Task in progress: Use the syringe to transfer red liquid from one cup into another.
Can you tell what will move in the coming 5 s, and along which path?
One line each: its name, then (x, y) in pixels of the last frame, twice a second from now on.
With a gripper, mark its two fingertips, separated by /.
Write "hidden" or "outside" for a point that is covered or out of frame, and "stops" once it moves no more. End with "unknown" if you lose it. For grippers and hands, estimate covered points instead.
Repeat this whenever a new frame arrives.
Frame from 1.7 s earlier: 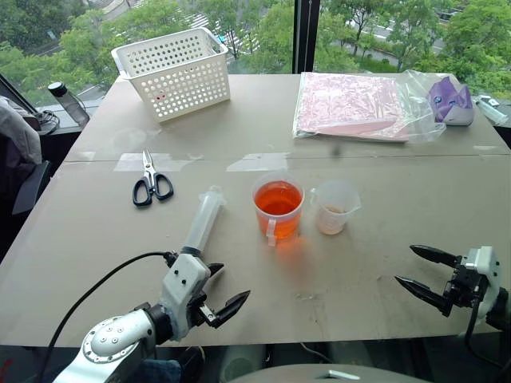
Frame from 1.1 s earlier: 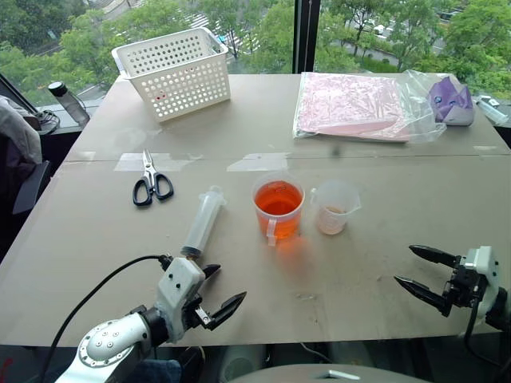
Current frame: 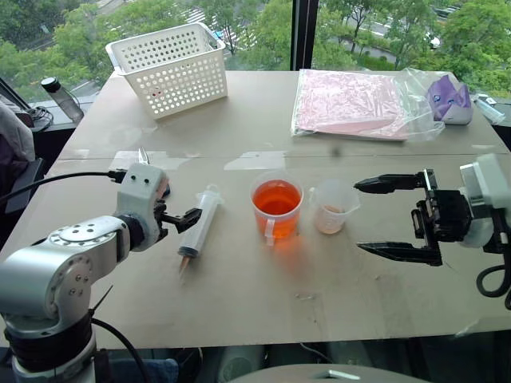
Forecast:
clear plastic syringe: (200, 226) (200, 225) (198, 224) (198, 224) (198, 223) (208, 192) (243, 116) (275, 100) (291, 144) (291, 146) (287, 151)
left gripper: (170, 190)/(202, 210) (171, 205)/(204, 222) (172, 216)/(207, 229) (176, 212)/(211, 222) (183, 211)/(213, 218) (202, 180)/(225, 187) (241, 104)/(261, 113) (276, 89)/(291, 105) (294, 135)/(303, 158) (295, 138)/(303, 159) (290, 143)/(299, 163)
right gripper: (354, 186)/(356, 244) (351, 190)/(351, 249) (349, 193)/(347, 253) (355, 191)/(352, 249) (363, 187)/(361, 244) (372, 164)/(366, 218) (395, 108)/(379, 151) (389, 68)/(365, 104) (336, 70)/(314, 101) (302, 91)/(281, 115) (294, 99)/(280, 117)

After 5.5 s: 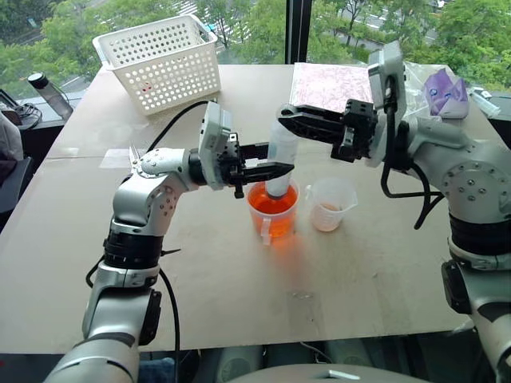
clear plastic syringe: (283, 156) (280, 152) (277, 148) (284, 132) (309, 125) (340, 123) (347, 130) (350, 134) (354, 137) (356, 142) (357, 147)
left gripper: (286, 148)/(295, 167) (283, 147)/(292, 165) (280, 145)/(289, 164) (287, 133)/(297, 152) (311, 126)/(322, 146) (341, 123)/(352, 143) (348, 130)/(358, 149) (351, 134)/(362, 153) (355, 137)/(365, 154) (357, 141)/(368, 158) (359, 143)/(368, 161)
right gripper: (286, 106)/(278, 118) (283, 99)/(276, 109) (281, 91)/(274, 100) (316, 58)/(306, 70) (362, 45)/(351, 54) (412, 37)/(400, 42) (392, 62)/(382, 74) (385, 83)/(374, 99) (382, 84)/(370, 98) (370, 85)/(361, 95) (372, 97)/(364, 105)

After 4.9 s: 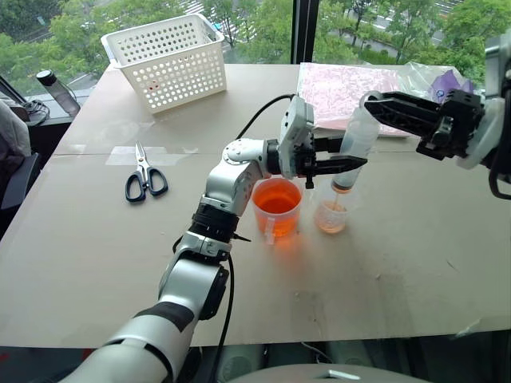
clear plastic syringe: (357, 146) (357, 150) (362, 132) (361, 130) (363, 129) (365, 129) (392, 146) (419, 162) (421, 206) (413, 225) (410, 223)
left gripper: (359, 143)/(368, 160) (359, 144)/(368, 162) (364, 125)/(375, 145) (363, 124)/(374, 143) (363, 124)/(375, 144) (362, 115)/(378, 144) (302, 98)/(320, 122) (243, 82)/(261, 101) (196, 185)/(211, 199) (192, 229)/(210, 243) (193, 234)/(212, 247)
right gripper: (372, 95)/(364, 104) (370, 105)/(363, 113) (388, 89)/(372, 108) (390, 111)/(373, 133) (367, 98)/(334, 126) (352, 101)/(338, 118) (379, 117)/(365, 131) (405, 134)/(393, 143) (407, 181)/(392, 190) (419, 203)/(399, 217) (437, 218)/(422, 235)

